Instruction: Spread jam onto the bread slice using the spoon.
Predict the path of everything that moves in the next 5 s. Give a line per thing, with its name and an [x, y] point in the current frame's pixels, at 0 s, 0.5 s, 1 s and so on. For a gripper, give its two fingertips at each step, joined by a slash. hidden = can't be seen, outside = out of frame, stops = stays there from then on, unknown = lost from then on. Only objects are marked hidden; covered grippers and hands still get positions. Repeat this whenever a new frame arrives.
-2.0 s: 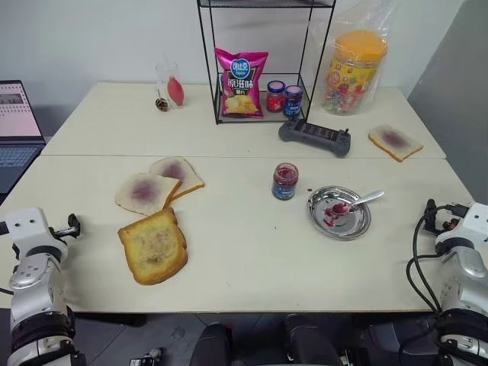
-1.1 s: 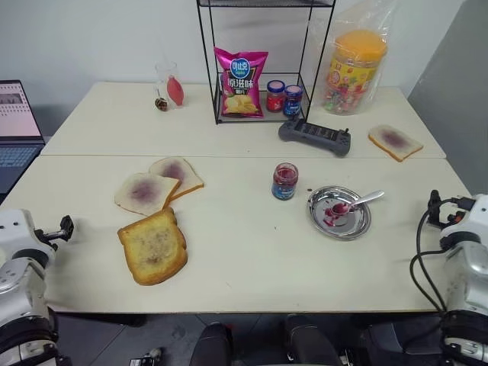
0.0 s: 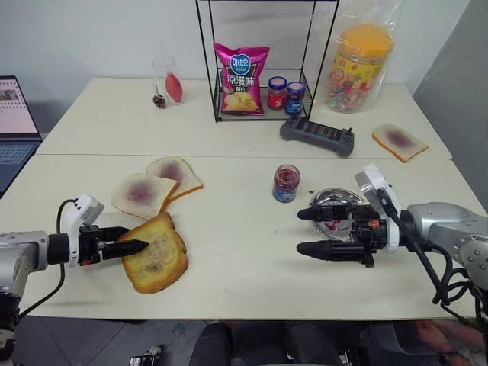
toasted bread slice: [153, 254] [159, 253] [219, 228] [260, 246] stops
metal spoon: [360, 206] [361, 206] [366, 207] [361, 206] [364, 206] [361, 205] [360, 204] [358, 204] [358, 202] [356, 171] [308, 150]
left gripper: [149, 244]/[133, 232] [146, 242]/[139, 239] [200, 214]/[195, 213] [246, 230]/[242, 225] [249, 230]/[248, 213] [256, 229]/[252, 202] [268, 227]/[262, 194] [280, 226]/[271, 187] [279, 225]/[271, 186] [260, 213]/[249, 178] [256, 202]/[236, 175]
right gripper: [297, 248]/[297, 214] [295, 256]/[296, 221] [310, 252]/[313, 220] [313, 251]/[319, 220] [325, 240]/[337, 217] [344, 223]/[355, 205] [358, 210]/[362, 194] [371, 197]/[370, 182] [371, 192]/[368, 182] [374, 153]/[371, 143] [318, 130]/[315, 117]

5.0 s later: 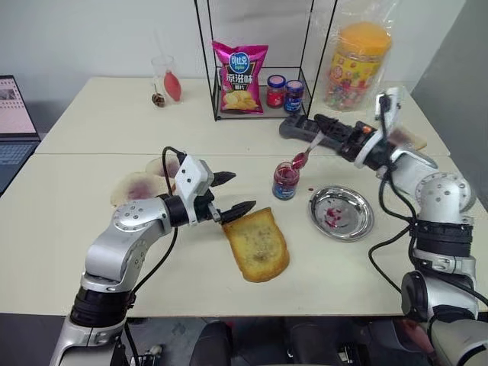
metal spoon: [308, 150] [295, 159] [287, 169] [285, 171] [288, 166] [291, 160] [292, 154] [292, 146] [278, 168] [257, 217] [252, 216]
left gripper: [256, 202]/[236, 175] [257, 203]/[236, 176] [256, 202]/[235, 175] [258, 200]/[236, 172] [258, 199]/[237, 171] [258, 200]/[237, 171] [256, 204]/[236, 174] [254, 211]/[235, 180] [241, 255]/[226, 219] [233, 301]/[220, 259] [235, 303]/[217, 263]
right gripper: [318, 130]/[315, 117] [298, 140]/[294, 131] [281, 156]/[277, 151] [286, 156]/[281, 149] [295, 149]/[290, 141] [304, 142]/[299, 133] [307, 136]/[303, 126] [310, 129]/[306, 118] [288, 146]/[284, 135] [251, 191]/[247, 187] [244, 195]/[240, 191]

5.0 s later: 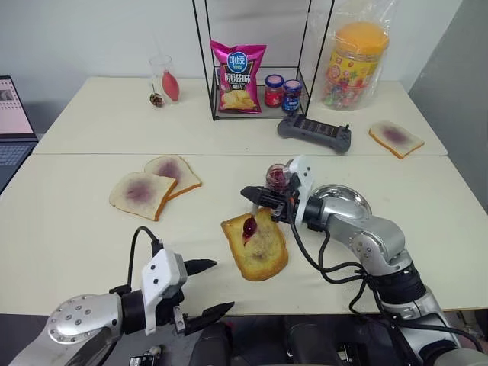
metal spoon: [252, 216] [262, 221] [265, 217] [264, 203] [255, 218] [271, 208] [258, 224] [292, 210] [326, 195] [360, 206] [356, 207]
left gripper: [235, 303]/[217, 263] [226, 297]/[210, 258] [227, 292]/[212, 253] [234, 285]/[218, 247] [242, 279]/[226, 240] [230, 300]/[215, 261] [226, 310]/[212, 268] [241, 286]/[228, 244] [255, 263]/[245, 219] [278, 239]/[270, 200] [278, 242]/[270, 203]
right gripper: [244, 195]/[240, 191] [257, 197]/[253, 192] [257, 198]/[253, 194] [261, 180]/[257, 174] [254, 195]/[249, 190] [270, 186]/[265, 180] [255, 202]/[250, 197] [297, 189]/[293, 180] [340, 176]/[336, 163] [379, 193]/[377, 181] [374, 196]/[371, 184]

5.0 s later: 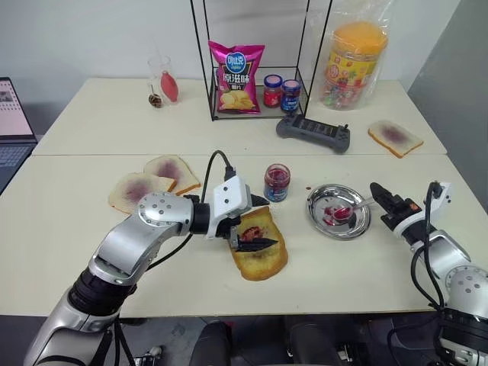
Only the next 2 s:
left gripper: [278, 242]/[270, 203] [278, 246]/[269, 207] [277, 248]/[269, 208] [258, 239]/[248, 202] [204, 240]/[192, 210]
right gripper: [374, 196]/[371, 184] [371, 199]/[369, 184] [372, 207]/[365, 181] [393, 204]/[389, 191] [369, 227]/[387, 201]

